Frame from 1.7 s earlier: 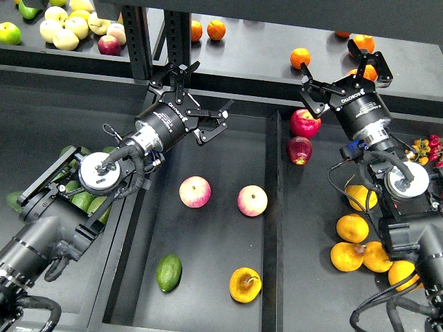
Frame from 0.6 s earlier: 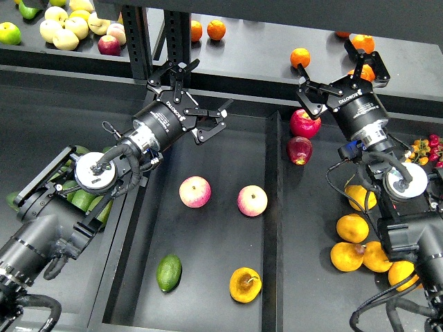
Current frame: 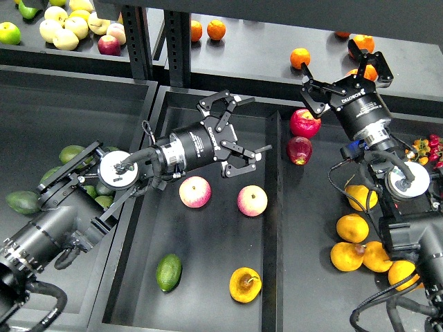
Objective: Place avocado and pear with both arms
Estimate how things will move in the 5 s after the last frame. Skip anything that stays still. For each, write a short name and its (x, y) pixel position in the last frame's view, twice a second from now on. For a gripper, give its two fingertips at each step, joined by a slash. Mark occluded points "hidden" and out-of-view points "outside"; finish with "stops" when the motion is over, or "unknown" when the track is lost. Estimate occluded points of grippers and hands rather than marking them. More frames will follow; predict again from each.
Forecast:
green avocado: (169, 273) (169, 273) (169, 273) (169, 273) (169, 273) (169, 273) (166, 254) (162, 221) (118, 206) (69, 205) (58, 217)
left gripper: (253, 100)/(271, 147) (220, 162)/(209, 198) (197, 213)/(166, 239) (188, 246)/(154, 266) (188, 260)/(154, 278) (188, 267)/(156, 282) (184, 250)/(155, 262) (176, 220)/(152, 229) (131, 200)/(105, 212) (84, 198)/(56, 212) (73, 211)/(49, 228)
right gripper: (303, 64)/(350, 41) (312, 66)/(359, 46) (317, 69)/(365, 51) (318, 73)/(366, 55) (319, 73)/(367, 56) (320, 74)/(367, 57) (319, 78)/(366, 61) (318, 82)/(365, 65) stops

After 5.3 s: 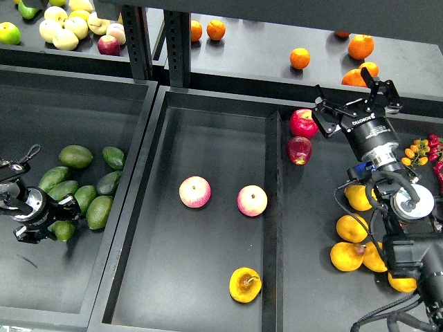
left gripper: (78, 219)/(55, 237) (80, 209)/(50, 232) (96, 159)/(71, 195) (150, 93)/(148, 135) (156, 37)/(192, 79) (121, 25)/(166, 61) (118, 29)/(163, 64) (118, 31)/(163, 66) (117, 32)/(163, 67) (119, 33)/(164, 68) (122, 34)/(166, 70)
right gripper: (317, 85)/(364, 68) (317, 85)/(364, 68) (317, 85)/(364, 69) (315, 87)/(362, 70) (317, 85)/(363, 68) (317, 85)/(363, 67) (286, 107)/(326, 79) (271, 197)/(268, 151) (294, 254)/(277, 212) (293, 294)/(269, 259) (279, 295)/(257, 259)

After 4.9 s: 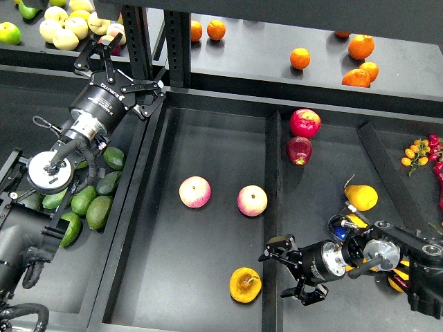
yellow pear: (245, 285) (245, 285) (245, 285) (245, 285) (245, 285) (244, 286) (245, 286) (248, 279) (260, 248) (329, 279) (327, 289)
left gripper: (121, 34)/(165, 69) (124, 36)/(168, 71) (125, 38)/(169, 73) (127, 39)/(170, 74) (130, 42)/(173, 76) (131, 44)/(174, 79) (132, 46)/(174, 81) (133, 47)/(175, 83) (136, 48)/(176, 84) stops
right gripper: (282, 295)/(260, 259) (271, 293)/(249, 257) (264, 293)/(243, 257) (256, 294)/(237, 256) (256, 295)/(240, 264) (252, 295)/(241, 276) (252, 294)/(243, 279) (254, 288)/(247, 274) (267, 257)/(261, 242) (334, 287)/(329, 271) (333, 297)/(327, 281)

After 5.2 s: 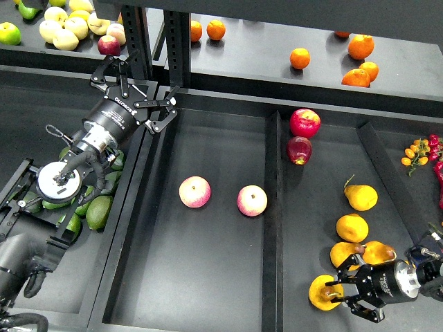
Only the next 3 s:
left gripper: (138, 50)/(179, 86) (138, 50)/(179, 86) (138, 50)/(179, 86) (139, 50)/(180, 86) (140, 50)/(181, 85) (144, 37)/(183, 73) (144, 36)/(183, 72)
right gripper: (332, 300)/(325, 284) (335, 303)/(325, 274) (336, 224)/(343, 184) (311, 166)/(334, 132) (279, 130)/(313, 104) (309, 83)/(353, 62) (318, 70)/(365, 48)

